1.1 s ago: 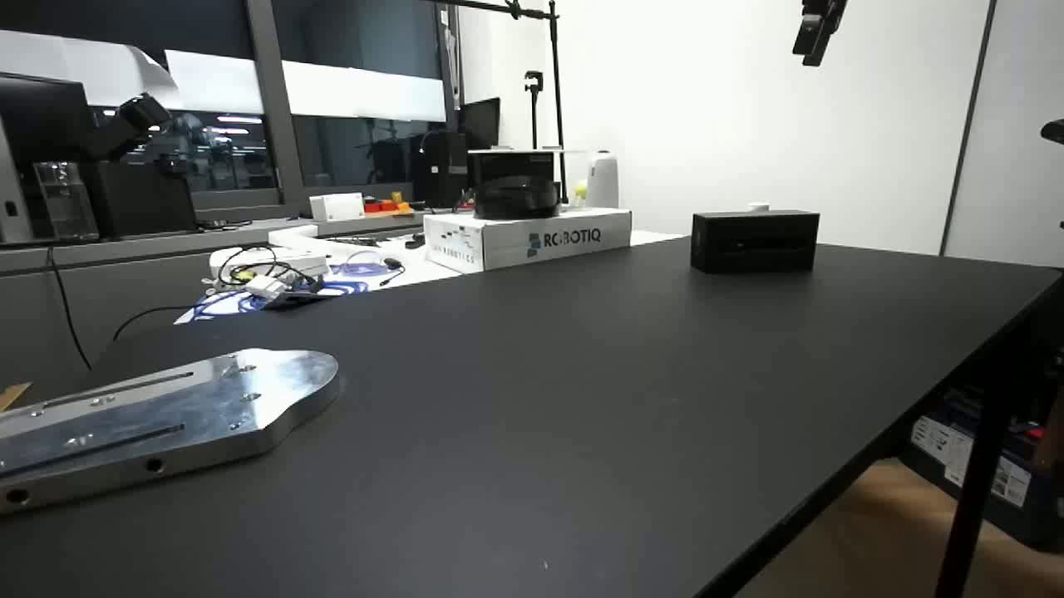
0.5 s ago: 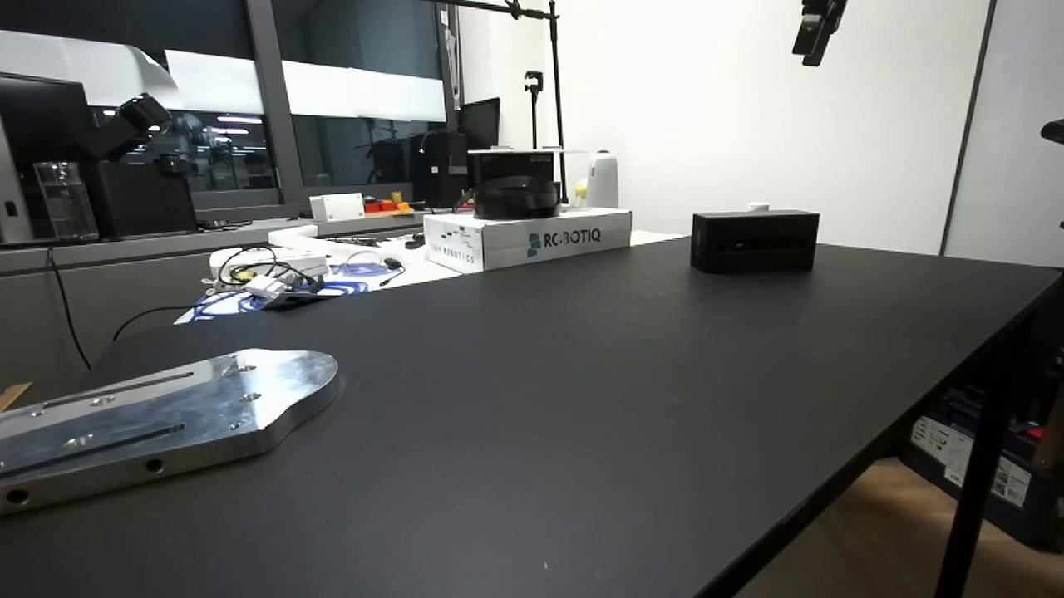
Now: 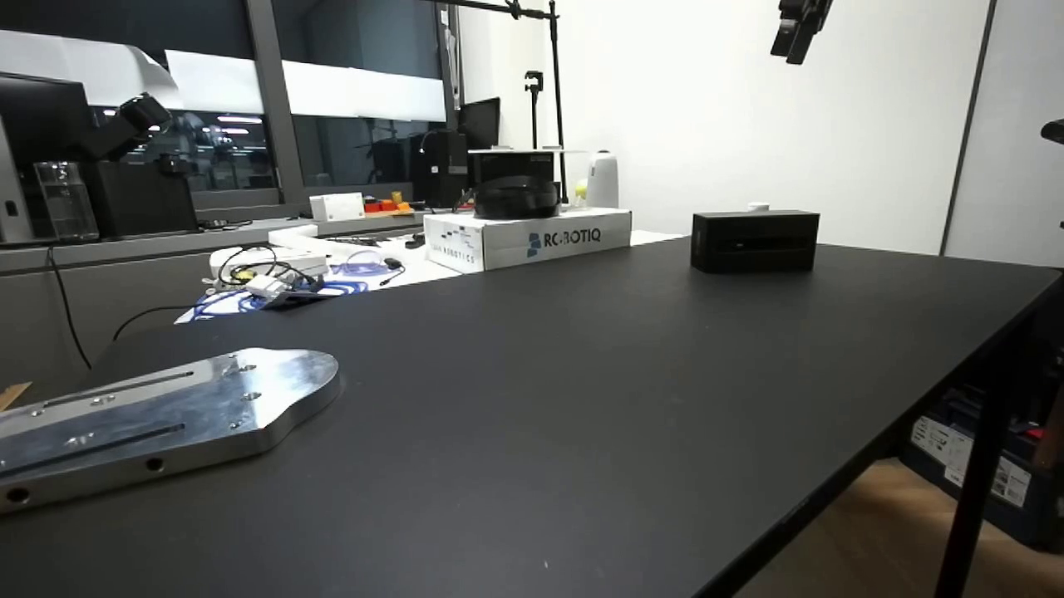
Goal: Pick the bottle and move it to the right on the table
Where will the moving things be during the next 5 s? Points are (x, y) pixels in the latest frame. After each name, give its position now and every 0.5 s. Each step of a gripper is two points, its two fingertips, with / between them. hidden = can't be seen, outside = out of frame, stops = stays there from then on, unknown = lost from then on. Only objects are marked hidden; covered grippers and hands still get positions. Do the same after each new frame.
gripper: (792, 63)/(779, 57) (765, 87)/(739, 84) (762, 119)/(727, 119) (758, 157)/(720, 157) (761, 191)/(723, 192) (775, 203)/(736, 206) (779, 214)/(740, 219) (756, 205)/(737, 207) (724, 157)/(722, 157) (734, 154)/(713, 154) (774, 163)/(737, 167)

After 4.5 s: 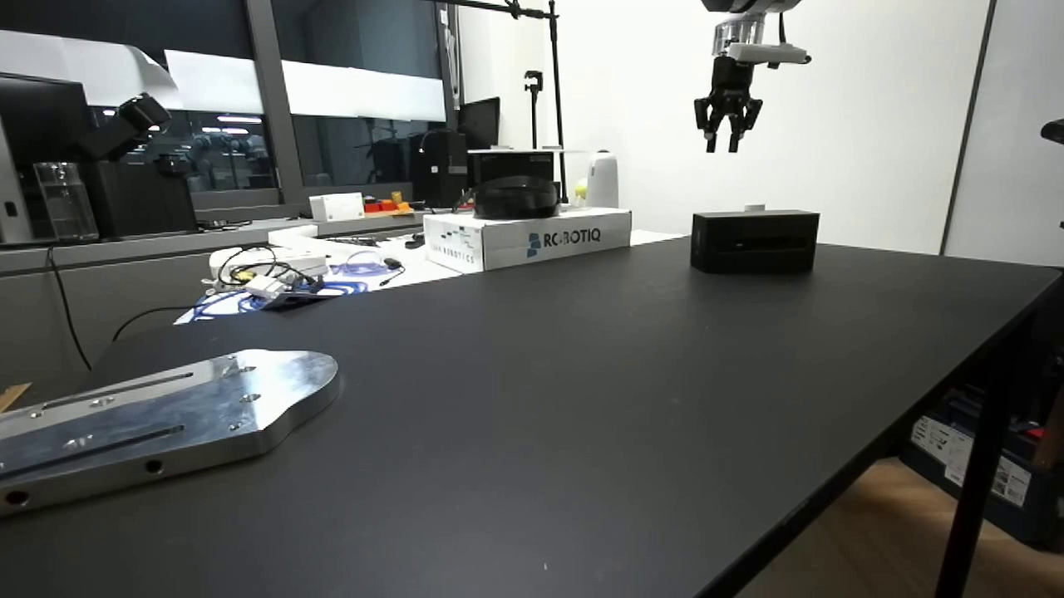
small white-capped bottle: (752, 229) (752, 229) (752, 229) (747, 222) (732, 198) (717, 175) (679, 160) (661, 180) (717, 229) (751, 253) (758, 262)
gripper: (732, 153)/(712, 153) (772, 162)/(735, 167) (786, 181)/(749, 187) (772, 204)/(740, 210) (760, 211)/(742, 215) (740, 167)/(725, 169) (692, 137)/(678, 137) (670, 156)/(658, 155) (726, 200)/(718, 201) (761, 225)/(755, 228) (770, 221)/(762, 224)

